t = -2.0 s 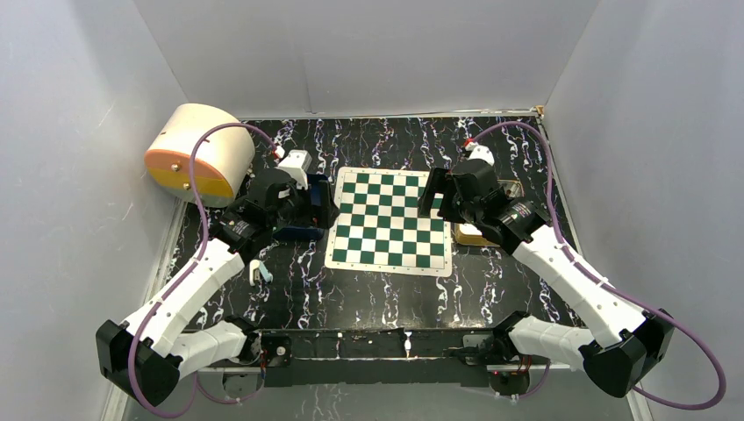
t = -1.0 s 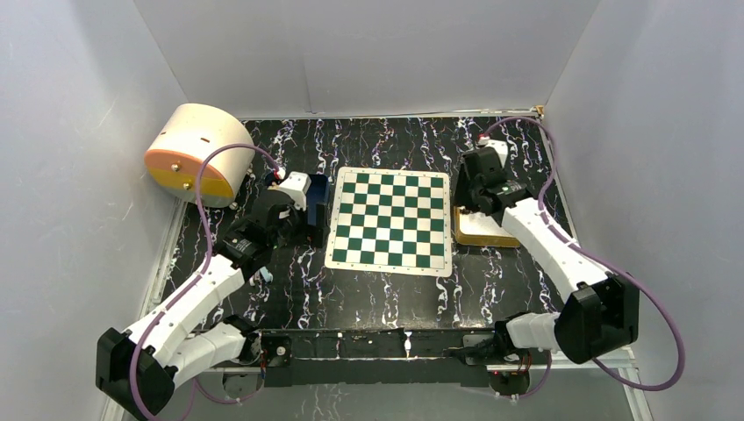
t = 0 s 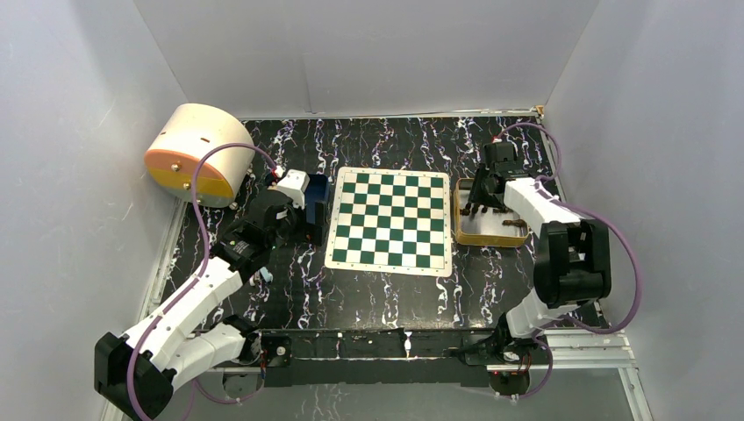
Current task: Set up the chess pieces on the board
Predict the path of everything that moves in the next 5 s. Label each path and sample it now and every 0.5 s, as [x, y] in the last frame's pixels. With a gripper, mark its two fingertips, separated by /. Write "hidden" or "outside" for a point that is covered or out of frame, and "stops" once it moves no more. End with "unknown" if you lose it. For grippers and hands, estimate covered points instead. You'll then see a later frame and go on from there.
tall dark brown chess piece: [475, 207] [476, 207] [477, 206] [473, 191] [452, 176] [423, 179] [412, 180] [401, 177] stops
robot's right gripper: [474, 200]/[486, 203] [477, 200]/[483, 202] [480, 199]/[484, 199] [476, 181]/[481, 181] [443, 166]/[448, 166] [423, 171]/[427, 171] [411, 175]/[415, 175] [401, 173]/[405, 172] stops

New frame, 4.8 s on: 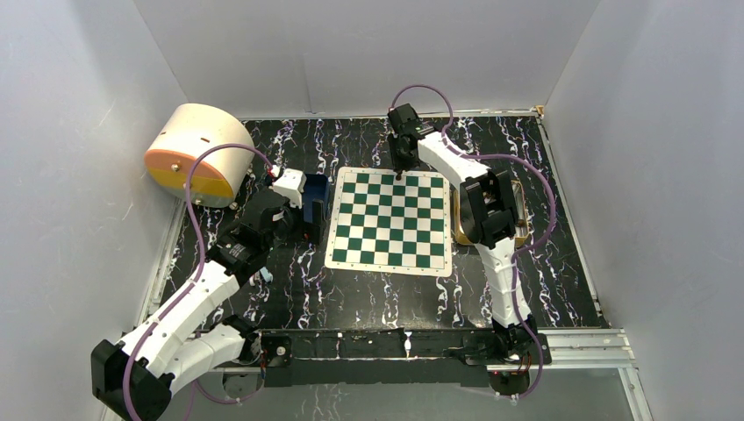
robot's right gripper: [398, 171]/[406, 169] [396, 168]/[400, 167] [392, 169]/[396, 169] [397, 170]/[401, 169] [397, 170]/[402, 169] [397, 170]/[402, 169] [398, 171]/[402, 170] [399, 172]/[403, 171] [401, 173]/[406, 172] [396, 174]/[411, 171] [428, 167]/[438, 167]

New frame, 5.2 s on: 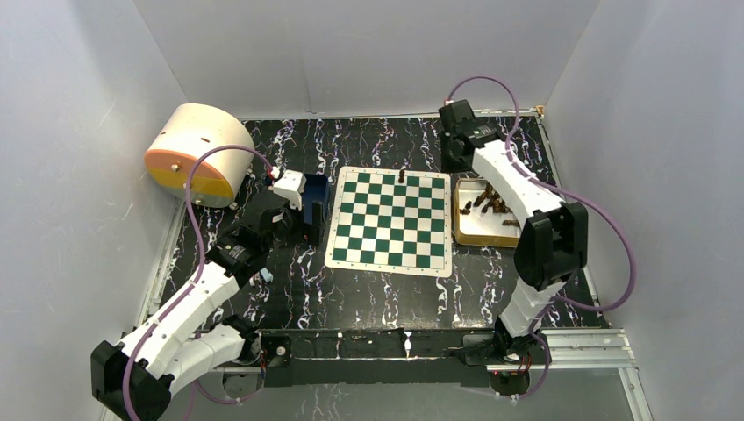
dark brown chess piece: [480, 199] [480, 199] [480, 199] [479, 200] [482, 195] [474, 178] [450, 170] [420, 174] [416, 176] stops
dark brown chess piece: [486, 193] [486, 193] [486, 193] [486, 193] [483, 193] [473, 198] [471, 199] [471, 199] [471, 199] hidden hidden
robot's right gripper: [448, 170]/[455, 170] [476, 184]/[486, 186] [475, 191]/[484, 193] [476, 195]/[483, 197] [481, 198]/[484, 199] [475, 176]/[479, 176] [449, 163]/[452, 164] [419, 172]/[422, 172] [416, 176]/[420, 176] stops

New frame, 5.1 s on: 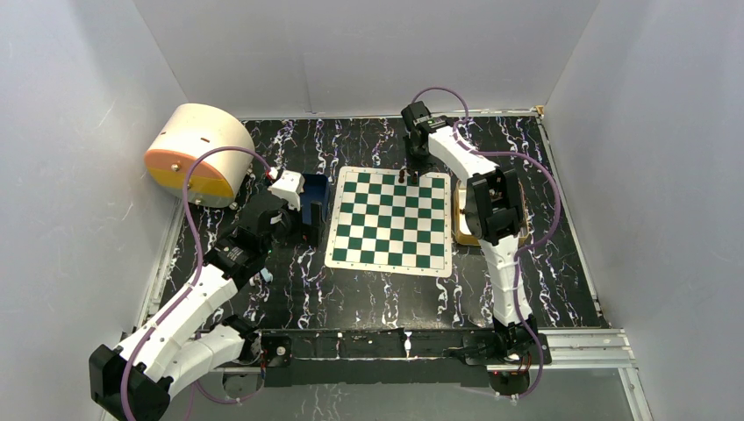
dark brown chess piece: hidden hidden hidden [471, 199] [471, 199] [471, 199] [471, 199] [473, 200] [478, 197] [472, 184] [452, 177]
robot's right gripper: [413, 175]/[419, 175] [412, 174]/[418, 174] [415, 170]/[423, 170] [452, 161]/[462, 161] [469, 184]/[477, 185] [472, 188]/[480, 189] [471, 194]/[478, 195] [474, 197]/[477, 197] [480, 194]/[482, 195] [474, 180]/[476, 180] [452, 175]/[454, 175]

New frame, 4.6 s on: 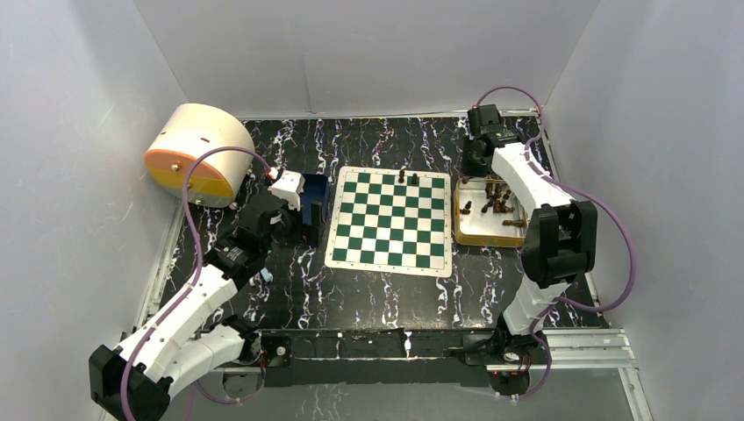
dark brown chess piece: [466, 179] [448, 177] [434, 177] [426, 178] stops
robot's right gripper: [467, 176]/[469, 176] [448, 173]/[450, 174] [426, 173]/[429, 173] [427, 176]/[430, 176] [426, 178]/[429, 178] [423, 178]/[431, 177] [432, 174]/[440, 174] [461, 177]/[469, 178] [468, 194]/[476, 195] stops

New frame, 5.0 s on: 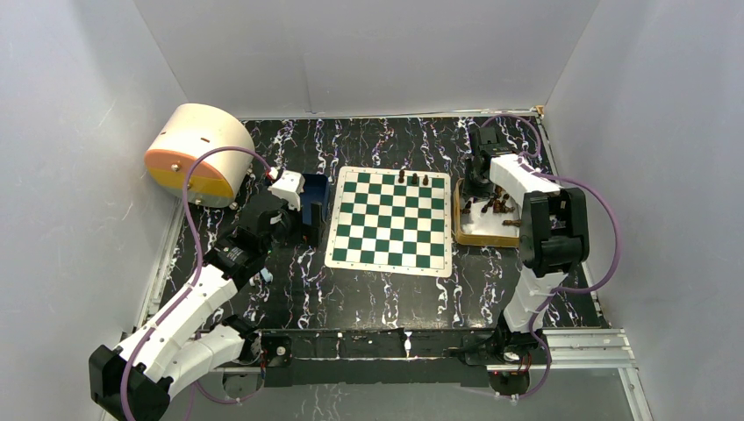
dark brown chess pawn: [468, 206] [468, 206] [469, 205] [470, 205] [470, 205] [470, 205] [470, 204] [473, 201] [470, 189] [447, 183] [415, 189]
robot's right gripper: [468, 199]/[474, 200] [468, 201]/[474, 202] [472, 201]/[475, 201] [473, 200]/[478, 200] [470, 199]/[476, 200] [469, 202]/[475, 202] [471, 203]/[474, 204] [473, 199]/[476, 200] [475, 185]/[478, 186] [447, 180]/[450, 180] [414, 189]/[417, 188]

